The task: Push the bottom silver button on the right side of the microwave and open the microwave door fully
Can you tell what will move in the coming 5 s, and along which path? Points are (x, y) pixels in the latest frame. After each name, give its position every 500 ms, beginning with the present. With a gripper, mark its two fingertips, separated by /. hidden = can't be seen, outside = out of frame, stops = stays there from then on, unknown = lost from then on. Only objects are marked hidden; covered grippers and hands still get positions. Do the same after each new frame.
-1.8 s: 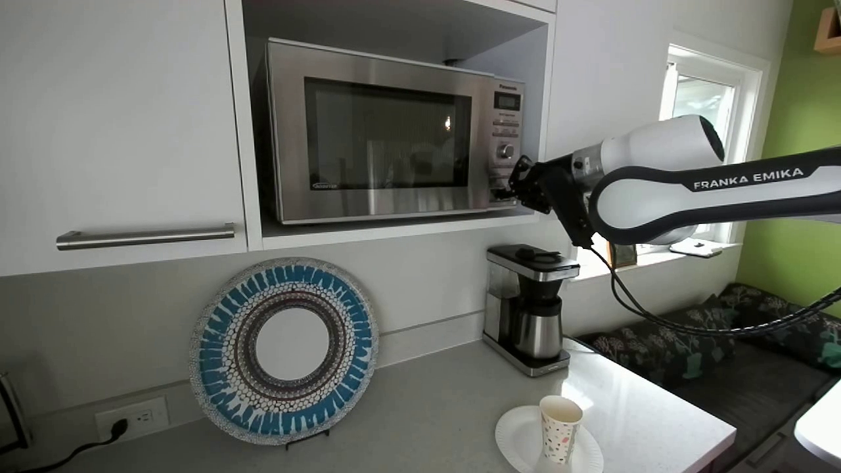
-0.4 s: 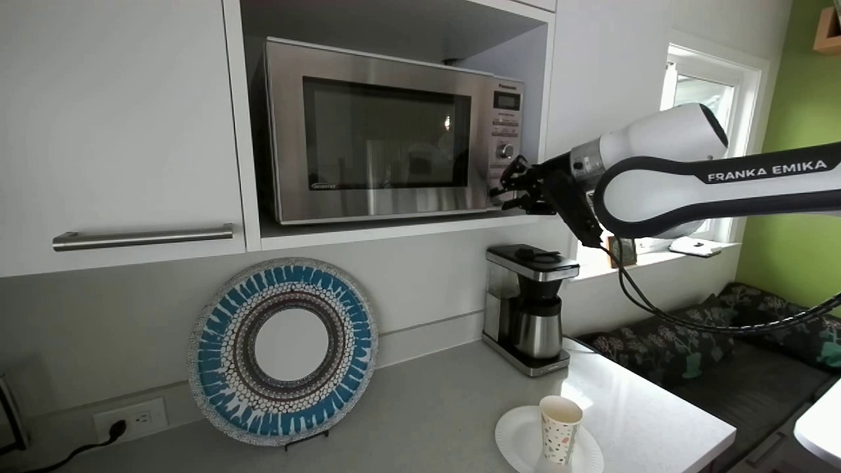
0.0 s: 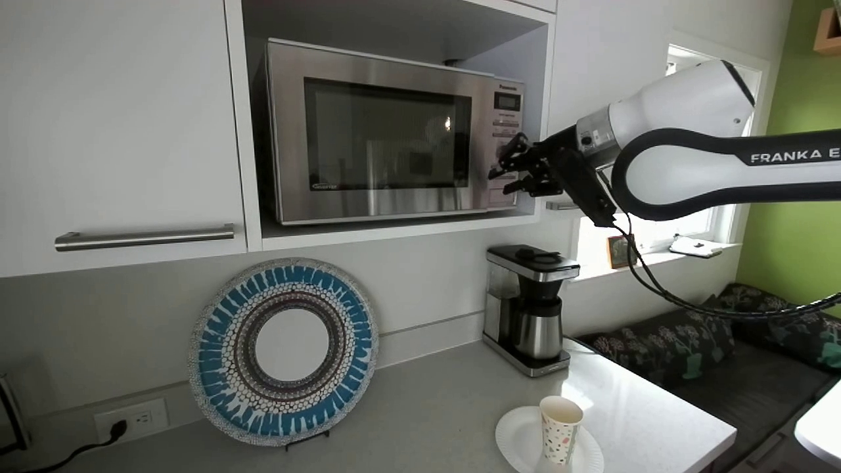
gripper: (505, 190)/(490, 175) (513, 192)/(513, 192) (508, 200)/(507, 200) (507, 198)/(507, 198) (503, 198)/(503, 197) (501, 198)/(501, 198) (499, 199)/(499, 199) (500, 199)/(498, 195) (510, 211)/(494, 195) (539, 214)/(507, 190) (539, 206)/(510, 186)

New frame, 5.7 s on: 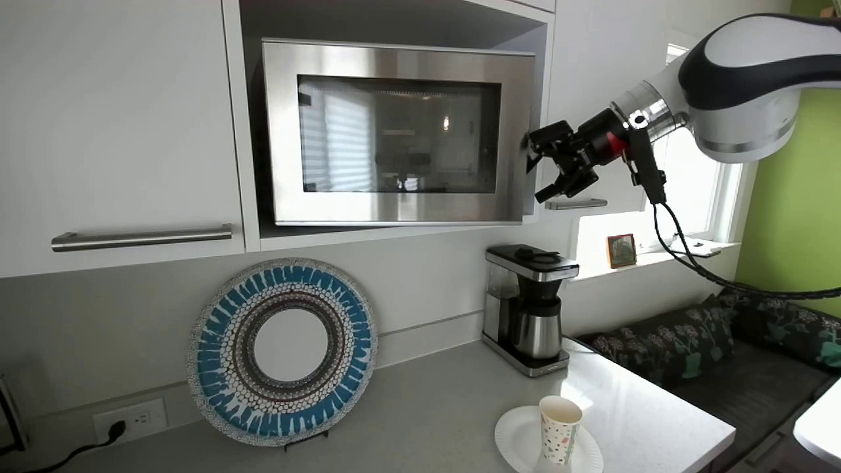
gripper: (537, 199)/(515, 175) (538, 203)/(522, 174) (543, 209)/(531, 176) (545, 192)/(538, 168) (557, 151)/(553, 124) (572, 132)/(571, 106) (607, 121)/(608, 102) (608, 120)/(610, 101) (684, 97)/(721, 80) (758, 95)/(811, 81) (767, 96)/(815, 87)

